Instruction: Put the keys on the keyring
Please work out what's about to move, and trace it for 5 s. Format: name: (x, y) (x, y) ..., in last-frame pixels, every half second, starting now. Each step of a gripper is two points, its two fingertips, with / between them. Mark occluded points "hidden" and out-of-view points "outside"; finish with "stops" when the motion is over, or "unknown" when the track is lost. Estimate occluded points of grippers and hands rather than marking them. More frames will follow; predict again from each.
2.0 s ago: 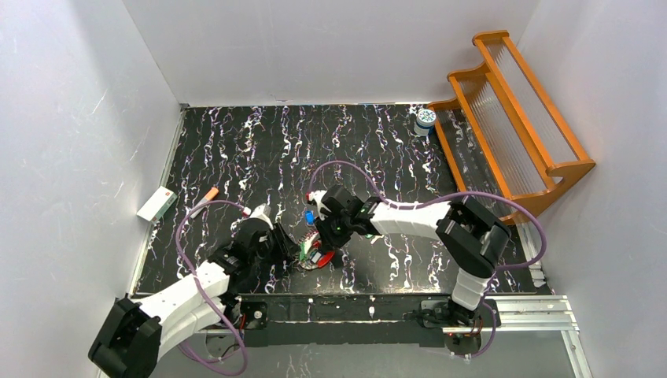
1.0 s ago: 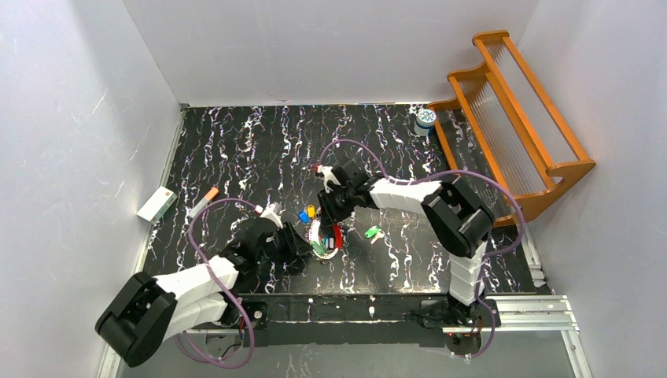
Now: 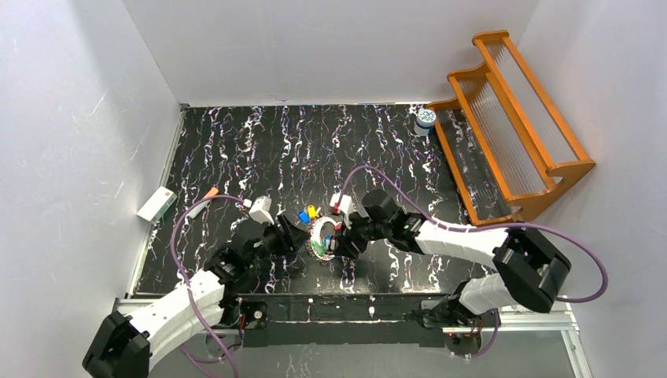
robot's left gripper: (300, 236)/(309, 233) (291, 225)/(306, 224) (287, 226)/(303, 226) (287, 226)/(303, 225) (287, 226)/(303, 225) (287, 226)/(303, 225) (286, 226)/(303, 225) (285, 223)/(302, 223) (291, 222)/(307, 223) (308, 224)/(320, 228) (319, 229)/(327, 232)
robot's right gripper: (333, 253)/(338, 239) (338, 266)/(337, 248) (332, 271)/(331, 258) (329, 265)/(330, 252) (328, 262)/(329, 255) (328, 257)/(328, 257) (328, 255)/(328, 255) (331, 241)/(331, 241) (336, 225)/(336, 225) (337, 231)/(337, 231) (337, 232)/(337, 232)

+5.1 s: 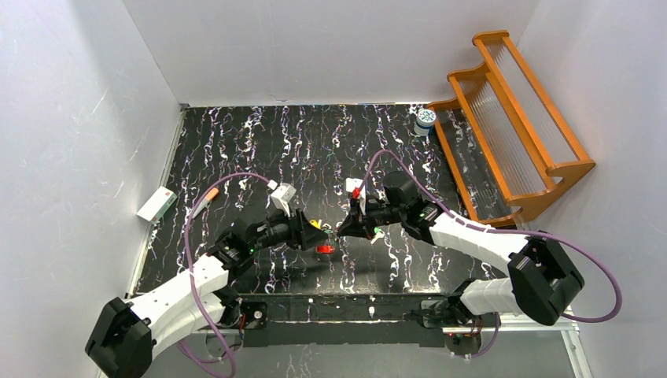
robot's left gripper: (320, 231)/(327, 234) (325, 237)/(326, 237) (323, 231)/(323, 231) (321, 228)/(330, 231) (328, 234)/(332, 236) (329, 237)/(329, 237) (326, 233)/(326, 233) (325, 226)/(325, 226) (325, 218)/(325, 218) stops
robot's right gripper: (337, 232)/(337, 232) (337, 233)/(337, 233) (338, 233)/(338, 233) (338, 233)/(338, 233) (338, 234)/(338, 234) (338, 234)/(338, 234) (337, 231)/(337, 231) (337, 233)/(339, 219) (330, 245)/(332, 229) (327, 241)/(332, 226) (332, 224)/(332, 223)

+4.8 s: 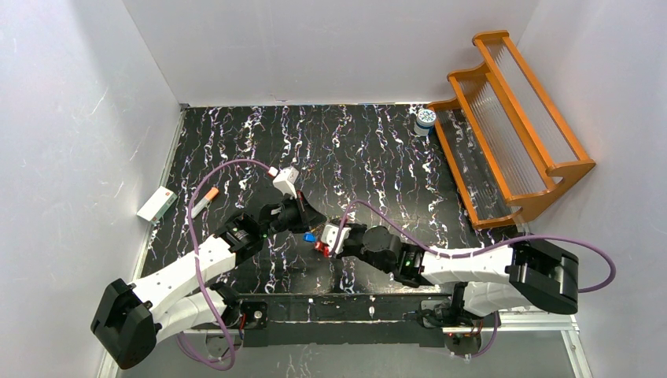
robot's right gripper: (329, 229)/(332, 222) (332, 224)/(333, 221) (325, 232)/(331, 218) (329, 223)/(330, 220) (334, 218)/(334, 218) (337, 216)/(337, 216) (336, 225)/(338, 220) (333, 228)/(339, 211) (323, 219)/(327, 207) (328, 214)/(328, 214) (332, 209)/(332, 209)

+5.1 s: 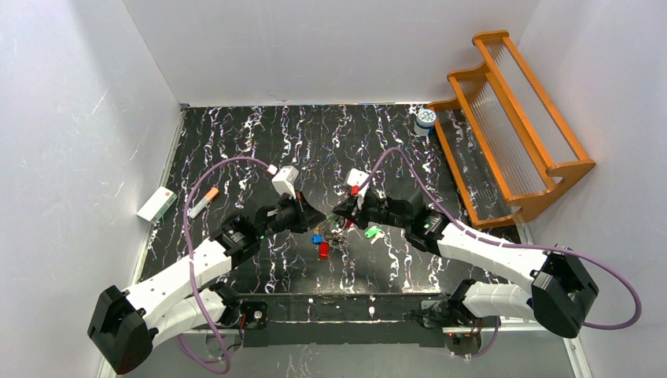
robot's left gripper: (324, 215)/(324, 215) (325, 218)/(325, 218) (325, 216)/(325, 216) (320, 217)/(320, 217) (316, 214)/(324, 219) (316, 215)/(324, 220) (316, 215)/(325, 220) (314, 213)/(323, 218) (307, 221)/(317, 224) (307, 233)/(317, 233) (309, 234)/(318, 234)
robot's right gripper: (334, 208)/(334, 208) (336, 209)/(336, 209) (337, 208)/(337, 208) (337, 209)/(337, 209) (340, 210)/(340, 210) (341, 212)/(341, 212) (332, 214)/(332, 214) (322, 222)/(326, 213) (332, 228)/(343, 210) (340, 236)/(351, 227) (338, 242)/(347, 240)

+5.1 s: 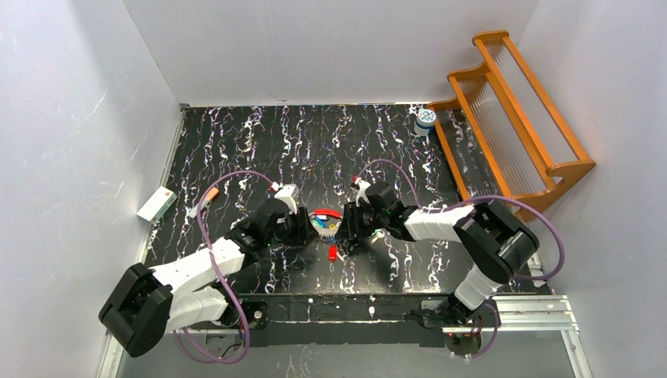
robot's left gripper: (309, 233)/(318, 233) (307, 232)/(316, 232) (306, 229)/(315, 229) (306, 229)/(315, 229) (306, 229)/(315, 229) (306, 230)/(315, 229) (306, 230)/(315, 229) (305, 227)/(314, 227) (304, 209)/(313, 212) (306, 196)/(313, 205) (315, 218)/(319, 226)
robot's right gripper: (336, 235)/(345, 234) (332, 214)/(346, 211) (332, 211)/(341, 208) (324, 226)/(331, 223) (323, 227)/(327, 225) (323, 230)/(329, 227) (325, 230)/(328, 229) (327, 226)/(327, 226) (333, 214)/(333, 214) (336, 212)/(336, 212) (338, 228)/(338, 228)

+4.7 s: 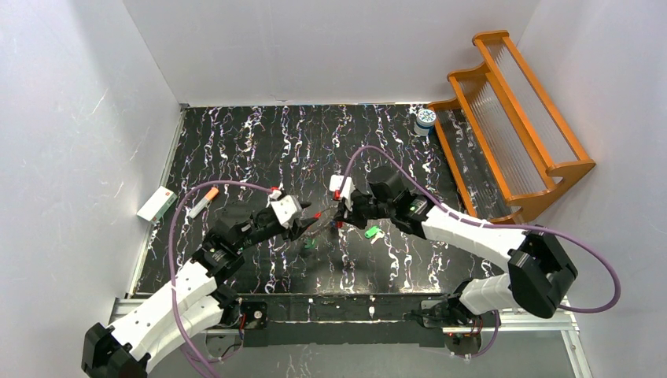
large keyring with red grip and coloured key tags: (321, 223) (326, 240) (331, 239) (331, 242) (335, 249) stops
robot's left gripper: (312, 205)/(317, 216) (317, 232)/(320, 238) (329, 253)/(330, 255) (328, 237)/(331, 242) (331, 227)/(334, 233) (335, 234)/(337, 243) (336, 238)/(338, 245) stops
robot's right gripper: (334, 218)/(334, 218) (338, 233)/(338, 233) (343, 242)/(343, 242) stops

